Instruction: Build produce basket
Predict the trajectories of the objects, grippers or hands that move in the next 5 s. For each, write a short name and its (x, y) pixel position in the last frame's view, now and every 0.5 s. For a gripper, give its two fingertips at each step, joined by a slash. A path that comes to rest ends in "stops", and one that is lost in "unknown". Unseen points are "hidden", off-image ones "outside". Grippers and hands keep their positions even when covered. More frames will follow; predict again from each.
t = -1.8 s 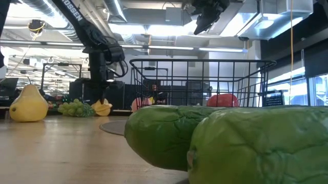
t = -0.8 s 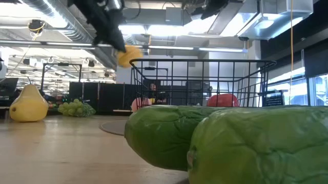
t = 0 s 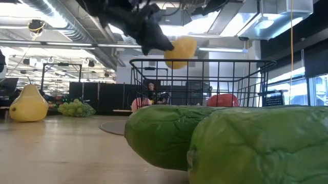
yellow starfruit: (180, 53) (188, 83) (186, 96) (184, 102) (182, 107) (182, 107) (182, 107) (185, 107) (188, 106) stops
black wire basket: (201, 91) (201, 91) (195, 92) (194, 92) (194, 92) (194, 92) (194, 92) (202, 91) (212, 90) stops
round brown mat: (197, 128) (197, 128) (193, 127) (192, 127) (192, 127) (192, 127) (192, 127) (197, 128) (204, 129) stops
robot's left gripper: (174, 48)/(174, 48) (180, 78)/(180, 77) (178, 92)/(178, 92) (177, 93)/(178, 92) (179, 69)/(181, 68) (152, 65)/(154, 64) (149, 80)/(150, 80) (152, 85)/(151, 84) (144, 71)/(145, 71) (125, 63)/(127, 62) (113, 78)/(117, 77)

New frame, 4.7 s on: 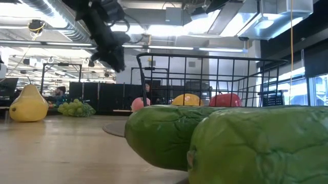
pink peach: (141, 106) (141, 106) (141, 106) (141, 106) (141, 106) (142, 106) (143, 106) (143, 105) (143, 101) (143, 81) (147, 54)
robot's left gripper: (120, 71)/(123, 70) (124, 78)/(127, 77) (136, 90)/(139, 87) (137, 90)/(140, 87) (137, 94)/(140, 91) (141, 98)/(144, 95) (143, 96)/(146, 93) (145, 97)/(146, 96) (146, 93)/(146, 93) (148, 71)/(148, 71) (149, 31)/(149, 31)

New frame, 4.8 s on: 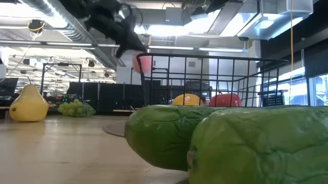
pink peach: (143, 62) (152, 40) (159, 60) (167, 79) (162, 90) (162, 95) (162, 97) stops
robot's left gripper: (146, 49)/(146, 49) (156, 24)/(156, 24) (168, 43)/(168, 43) (171, 59)/(171, 59) (166, 72)/(166, 72) (166, 82)/(166, 82) (165, 84)/(166, 83) (167, 71)/(169, 68) (161, 42)/(162, 39) (117, 42)/(119, 39) (65, 57)/(69, 56)
robot's right gripper: (208, 11)/(206, 13) (208, 11)/(206, 13) (209, 5)/(206, 7) (224, 0)/(220, 4) (224, 1)/(220, 5) (224, 2)/(220, 5) (224, 2)/(220, 5) (224, 2)/(220, 5) (224, 3)/(220, 6) stops

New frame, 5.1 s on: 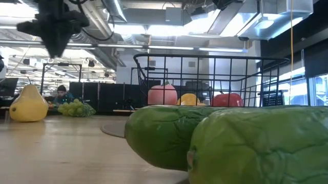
yellow pear: (30, 102) (30, 102) (30, 102) (30, 102) (31, 102) (42, 92) (71, 69) (107, 43) (147, 18) (159, 22) (165, 33)
robot's left gripper: (56, 58)/(60, 57) (35, 56)/(40, 56) (27, 70)/(32, 70) (28, 78)/(33, 79) (30, 81)/(32, 81) (32, 81)/(32, 81) (63, 61)/(63, 61) (113, 21)/(113, 21) outside outside (169, 6)/(169, 6)

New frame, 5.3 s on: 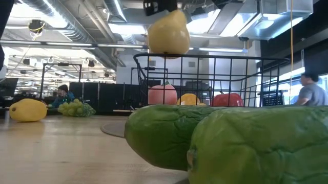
yellow pear: (169, 35) (174, 40) (169, 51) (161, 74) (162, 89) (163, 97) (164, 100) stops
robot's left gripper: (173, 12)/(173, 12) (174, 15)/(174, 15) (167, 26)/(167, 26) (160, 48)/(160, 48) (158, 59)/(158, 59) (162, 69)/(162, 69) (162, 62)/(163, 59) (157, 38)/(159, 35) (131, 25)/(133, 23) (102, 28)/(106, 27) (85, 41)/(88, 40)
robot's right gripper: outside/(217, 3) outside/(217, 3) outside/(217, 3) outside/(217, 3) outside/(217, 3) outside/(217, 3) outside/(217, 3) outside/(217, 3) (224, 3)/(221, 6) (224, 3)/(221, 6) outside

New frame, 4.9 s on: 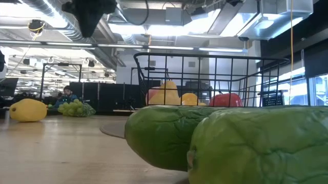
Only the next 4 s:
yellow pear: (165, 101) (165, 101) (165, 101) (165, 101) (165, 101) (165, 101) (165, 101) (163, 99) (160, 96)
round brown mat: (203, 130) (203, 130) (203, 130) (203, 130) (203, 130) (203, 130) (203, 130) (200, 130) (195, 130)
robot's left gripper: (87, 37)/(90, 37) (84, 49)/(87, 48) (87, 52)/(90, 51) (89, 53)/(92, 51) (92, 54)/(95, 53) stops
robot's right gripper: outside/(227, 1) outside (243, 1)/(242, 5) (285, 21)/(288, 25) (300, 46)/(305, 48) (310, 62)/(317, 65) (314, 89)/(323, 91) (314, 110)/(322, 112) (319, 108)/(327, 109)

